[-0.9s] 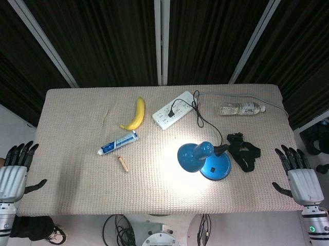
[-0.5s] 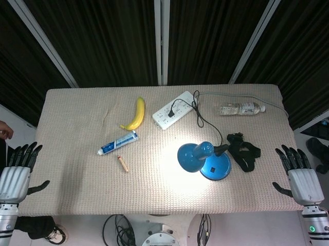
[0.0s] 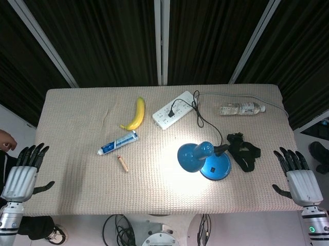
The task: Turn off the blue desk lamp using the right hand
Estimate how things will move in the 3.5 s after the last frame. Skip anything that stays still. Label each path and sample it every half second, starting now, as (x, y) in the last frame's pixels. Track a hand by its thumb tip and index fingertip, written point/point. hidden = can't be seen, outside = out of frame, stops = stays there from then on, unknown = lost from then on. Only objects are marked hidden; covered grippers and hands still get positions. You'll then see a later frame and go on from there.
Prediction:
right hand: (273, 186)/(274, 152) (273, 200)/(254, 160) (251, 201)/(229, 170) (234, 195)/(212, 170) (235, 195)/(212, 170) (235, 195)/(211, 170) (239, 194)/(218, 166) (247, 191)/(228, 160)

